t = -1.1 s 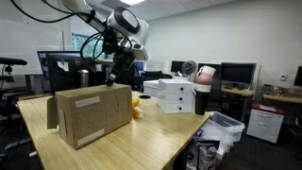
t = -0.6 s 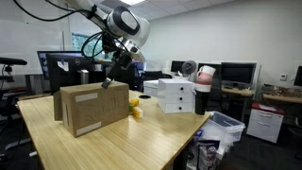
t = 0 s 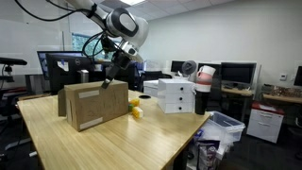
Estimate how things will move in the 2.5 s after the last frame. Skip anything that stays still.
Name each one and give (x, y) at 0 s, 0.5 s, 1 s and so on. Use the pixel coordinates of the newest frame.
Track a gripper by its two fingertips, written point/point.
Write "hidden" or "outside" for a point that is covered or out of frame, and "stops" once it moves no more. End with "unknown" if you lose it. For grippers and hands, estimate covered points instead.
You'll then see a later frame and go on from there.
gripper: (103, 88)/(105, 87) (103, 88)/(104, 87) (103, 88)/(105, 87) (106, 71)/(104, 74) (101, 57)/(96, 61) (95, 61)/(86, 63)

